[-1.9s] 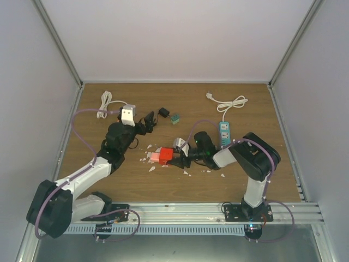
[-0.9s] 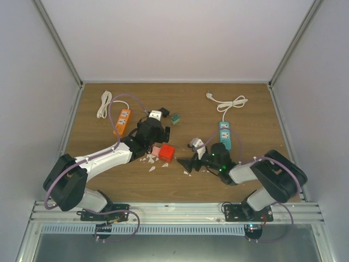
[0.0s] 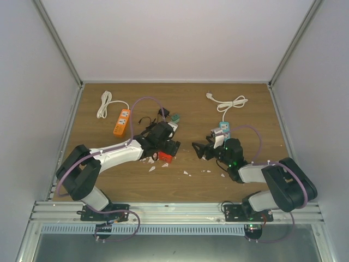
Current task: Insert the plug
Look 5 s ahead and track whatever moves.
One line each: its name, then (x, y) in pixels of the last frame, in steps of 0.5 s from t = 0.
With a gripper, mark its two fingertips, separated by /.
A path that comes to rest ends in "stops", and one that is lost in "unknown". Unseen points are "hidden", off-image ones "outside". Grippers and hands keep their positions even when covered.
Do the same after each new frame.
green plug adapter: (175, 118) (175, 118) (175, 118) (175, 118) (175, 118) hidden (174, 149) hidden hidden hidden (178, 152)
robot's left gripper: (161, 136)/(178, 145) (160, 139)/(177, 147) (144, 126)/(163, 130) (143, 128)/(161, 131) (142, 127)/(160, 130) (142, 126)/(159, 130) (152, 129)/(166, 137) (166, 137)/(176, 148) (169, 138)/(179, 150) (171, 140)/(181, 152) (166, 134)/(179, 147)
robot's right gripper: (193, 144)/(206, 137) (192, 143)/(206, 137) (176, 122)/(189, 116) (169, 122)/(181, 116) (170, 120)/(178, 116) (177, 129)/(183, 125) (171, 150)/(176, 143) (172, 154)/(178, 147) stops

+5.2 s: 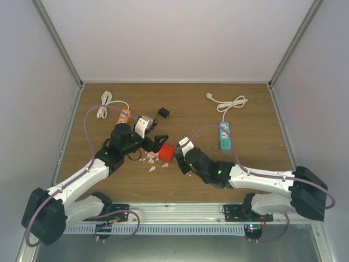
green plug adapter: (178, 152) hidden (196, 175) (193, 172) (190, 169) stops
robot's left gripper: (153, 127)/(168, 136) (143, 126)/(158, 131) (143, 126)/(159, 132) (144, 127)/(159, 132) (144, 127)/(159, 132) (145, 128)/(160, 133) (145, 129)/(160, 134) (146, 129)/(160, 134) (153, 134)/(168, 141) (158, 144)/(174, 151) (161, 142)/(175, 148)
robot's right gripper: (175, 154)/(182, 149) (184, 164)/(191, 160) (191, 174)/(198, 170) (186, 174)/(199, 165) (187, 172)/(201, 165) (184, 172)/(197, 167) (189, 173)/(201, 169) (189, 174)/(199, 170) (189, 173)/(195, 171) stops

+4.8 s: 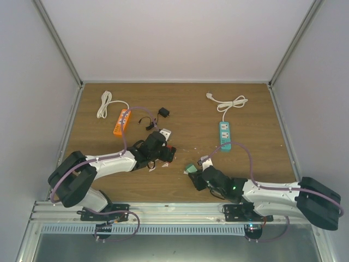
red cube socket: (167, 153) (167, 153) (167, 153) (169, 156) (172, 159) stops
green plug adapter: (191, 169) (191, 170) (191, 170) (186, 173) (181, 173) (182, 171) (182, 170) (182, 169) (182, 170) (182, 169) (185, 166)
robot's left gripper: (160, 143)/(175, 150) (160, 143)/(175, 149) (161, 143)/(175, 149) (166, 146)/(176, 152) (171, 149)/(180, 156) stops
robot's right gripper: (190, 174)/(196, 172) (189, 175)/(196, 173) (190, 175)/(196, 173) (186, 177)/(193, 174) (180, 179)/(186, 174) (181, 175)/(188, 171) (182, 175)/(188, 171) (182, 174)/(188, 170) (181, 175)/(187, 171) (182, 174)/(187, 170) (184, 171)/(191, 168)

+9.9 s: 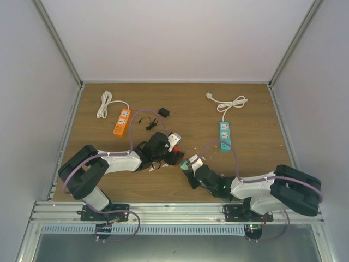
red cube socket: (176, 155) (177, 153) (177, 152) (177, 152) (177, 151) (176, 150) (176, 149) stops
green plug adapter: (184, 165) (185, 164) (186, 163) (186, 162) (185, 161) (185, 160) (184, 158) (183, 156) stops
robot's left gripper: (175, 147)/(184, 155) (176, 146)/(185, 154) (177, 146)/(185, 153) (176, 146)/(185, 152) (177, 145)/(186, 151) (176, 144)/(185, 149) (176, 143)/(185, 148) (176, 142)/(184, 147) (176, 141)/(184, 145) stops
robot's right gripper: (184, 171)/(190, 166) (184, 169)/(190, 165) (185, 168)/(191, 164) (184, 168)/(190, 164) (184, 166)/(189, 162) (183, 165)/(189, 161) (182, 163)/(188, 159) (182, 162)/(188, 158) stops

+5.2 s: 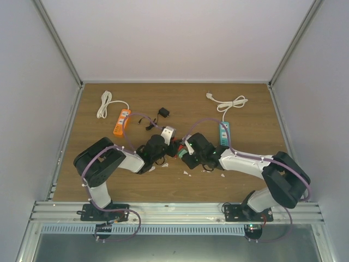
red cube socket: (177, 147) (180, 152) (177, 155) stops
green plug adapter: (183, 154) hidden (182, 165) stops
teal power strip with white cord: (225, 136) (225, 136) (225, 136) (225, 136) (225, 136) (224, 136) (220, 136) (205, 143) (200, 154) stops
robot's left gripper: (175, 139)/(182, 143) (178, 142)/(185, 146) (176, 144)/(184, 149) (162, 128)/(178, 136) (153, 127)/(170, 134) (153, 129)/(170, 135) (152, 130)/(169, 136) (152, 131)/(169, 137) (150, 134)/(167, 140) (149, 138)/(165, 142) (147, 141)/(163, 144)
robot's right gripper: (182, 159)/(187, 155) (176, 158)/(187, 149) (173, 144)/(188, 131) (186, 143)/(202, 135) (215, 134)/(233, 136) (218, 132)/(232, 135) (218, 132)/(227, 133) (200, 139)/(209, 138) (193, 151)/(206, 149) (179, 149)/(197, 143) (168, 157)/(181, 149)

